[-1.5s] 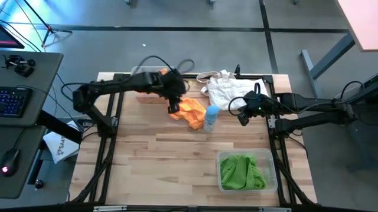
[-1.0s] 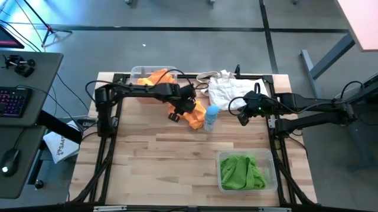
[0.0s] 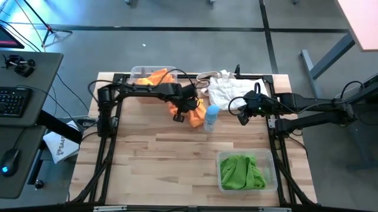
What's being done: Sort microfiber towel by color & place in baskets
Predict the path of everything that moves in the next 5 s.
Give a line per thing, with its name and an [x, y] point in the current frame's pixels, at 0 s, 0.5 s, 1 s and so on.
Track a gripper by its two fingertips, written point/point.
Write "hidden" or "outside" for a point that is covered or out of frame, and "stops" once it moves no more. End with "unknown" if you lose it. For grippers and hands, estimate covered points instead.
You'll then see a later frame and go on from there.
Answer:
orange microfiber towel: [188, 110] [176, 97] [163, 84] [156, 79] stops
robot's left gripper: [188, 110]/[188, 110] [182, 91]/[182, 91] [158, 70]/[158, 70] [150, 77]/[150, 77] [156, 84]/[156, 84] [156, 91]/[156, 91] [158, 90]/[160, 90] [154, 83]/[157, 82] [155, 85]/[157, 85] [168, 96]/[168, 97] [168, 116]/[168, 116]
robot's right gripper: [238, 109]/[238, 109] [238, 109]/[238, 109] [238, 109]/[238, 109] [237, 108]/[237, 108] [237, 107]/[237, 107] [237, 107]/[237, 107] [237, 106]/[237, 106] [237, 106]/[237, 106] [237, 107]/[237, 107] [239, 108]/[239, 108] [247, 115]/[247, 115]

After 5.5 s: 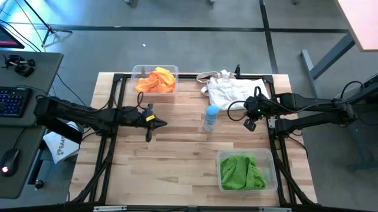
robot's left gripper: [167, 124]/[167, 124] [158, 125]/[158, 125] [152, 124]/[152, 124] [149, 124]/[149, 124] stops
robot's right gripper: [244, 114]/[244, 114] [245, 111]/[245, 111] [243, 111]/[243, 111] [243, 111]/[243, 111] [238, 114]/[238, 114] [227, 121]/[227, 121] [232, 123]/[232, 123] [237, 122]/[237, 122] stops

